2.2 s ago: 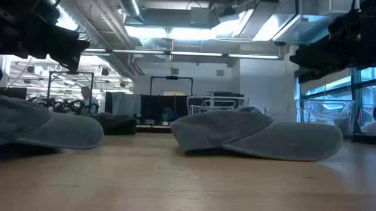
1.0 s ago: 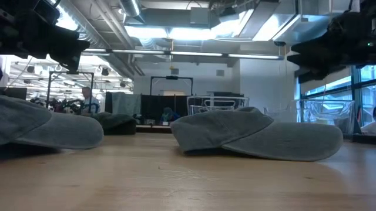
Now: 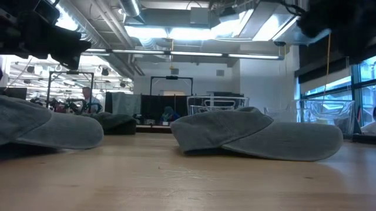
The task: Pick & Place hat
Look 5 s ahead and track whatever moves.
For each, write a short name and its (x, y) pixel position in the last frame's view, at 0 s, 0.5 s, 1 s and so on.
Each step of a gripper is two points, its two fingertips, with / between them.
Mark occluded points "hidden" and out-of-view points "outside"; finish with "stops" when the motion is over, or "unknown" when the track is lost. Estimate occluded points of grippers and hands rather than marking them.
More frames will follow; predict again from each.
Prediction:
dark green baseball cap: hidden hidden hidden hidden hidden (372, 143) (357, 117) (334, 87) (294, 48) (286, 57) (285, 68)
robot's right gripper: (359, 53)/(371, 61) outside outside outside outside outside outside (345, 28)/(346, 28) (286, 3)/(286, 3) (265, 8)/(265, 8) (276, 36)/(276, 36)

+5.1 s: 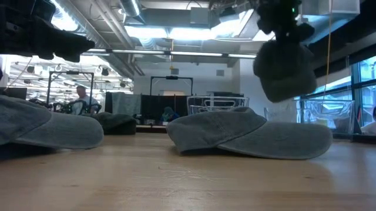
dark green baseball cap: (284, 70) (284, 93) (288, 101) (287, 99) (287, 97) (288, 100) (289, 105) (289, 108) stops
robot's right gripper: (279, 43)/(278, 42) (276, 65)/(275, 65) (276, 74)/(276, 74) (273, 72)/(272, 72) (276, 69)/(275, 69) (278, 72)/(278, 71) (283, 77)/(279, 74) (275, 79)/(272, 75) (270, 58)/(273, 53) (236, 69)/(239, 69) (245, 52)/(243, 58)

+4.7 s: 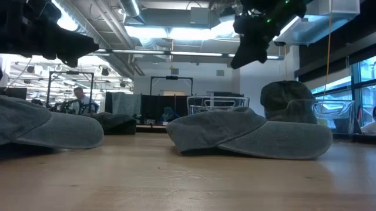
dark green baseball cap: (107, 124) (107, 124) (107, 124) (107, 124) (107, 124) (107, 124) (108, 124) (113, 125) (139, 122) (150, 101) (154, 74)
robot's left gripper: (99, 47)/(94, 42) (99, 48)/(95, 42) (103, 51)/(101, 41) (103, 70)/(107, 68) (98, 106)/(102, 110) (103, 122)/(108, 126) (100, 134)/(106, 137) (104, 136)/(106, 137) (141, 112)/(142, 112) (155, 73)/(154, 74) (174, 34)/(172, 36)
robot's right gripper: (232, 64)/(233, 67) (248, 54)/(245, 59) (262, 43)/(256, 50) (253, 37)/(249, 41) (249, 37)/(247, 41) (250, 38)/(247, 42) (250, 38)/(247, 42) (250, 38)/(247, 42) (243, 44)/(243, 47) (241, 49)/(241, 52) (235, 45)/(236, 47)

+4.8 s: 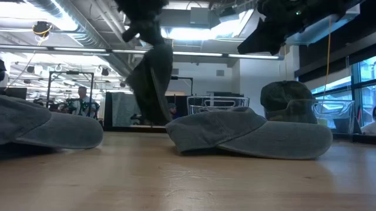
dark green baseball cap: (151, 84) (158, 59) (160, 40) (154, 42) (153, 44) (157, 44) (181, 31) (235, 33) (261, 59) (287, 86) (288, 93)
robot's left gripper: (165, 48)/(165, 49) (179, 9)/(175, 13) outside outside outside outside outside outside (157, 6)/(148, 0) stops
robot's right gripper: (238, 49)/(239, 52) (232, 29)/(231, 34) outside/(227, 2) outside/(183, 0) outside outside outside (247, 2)/(247, 2) (277, 33)/(277, 33) (278, 64)/(278, 64) (287, 73)/(287, 73)

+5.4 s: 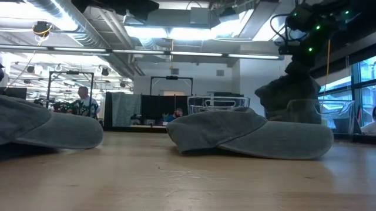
gray baseball cap: (247, 135) (247, 135) (247, 135) (247, 135) (247, 135) (247, 135) (247, 135) (247, 135) (247, 135) (247, 135) (250, 125)
robot's left gripper: (157, 6)/(149, 1) (159, 9)/(151, 5) (158, 12)/(151, 8) (159, 12)/(151, 7) (158, 12)/(151, 8) (157, 15)/(149, 10) (154, 19)/(147, 10) (154, 16)/(146, 6) (154, 27)/(148, 19) (152, 30)/(147, 21) (152, 30)/(147, 21)
robot's right gripper: (289, 82)/(290, 82) (287, 80)/(288, 76) (290, 85)/(291, 80) (284, 82)/(289, 74) (284, 77)/(290, 70) (289, 80)/(296, 74) (283, 75)/(291, 74) (253, 54)/(253, 55) (227, 60)/(221, 62) (227, 106)/(228, 108) (234, 125)/(234, 124)

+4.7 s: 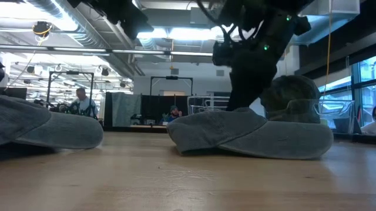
gray baseball cap: (247, 135) (253, 118) (258, 101) (251, 62) (247, 52) (243, 46) (239, 39) (235, 33) (231, 32) (228, 34) (226, 36)
robot's left gripper: (152, 30)/(147, 21) (153, 30)/(148, 21) (182, 33)/(181, 24) (203, 39)/(203, 30) (196, 41)/(198, 33) (192, 36)/(192, 26) (193, 25)/(191, 15) (192, 21)/(190, 8) (192, 29)/(192, 18) (192, 26)/(192, 16) (192, 22)/(192, 20)
robot's right gripper: (228, 119)/(229, 119) (238, 124)/(238, 124) (245, 66)/(245, 66) (247, 34)/(247, 34) (246, 27)/(246, 27) (237, 8)/(238, 8) (236, 5)/(236, 5) (235, 5)/(235, 5) (232, 2)/(232, 2) (229, 4)/(229, 4) (227, 6)/(227, 6)

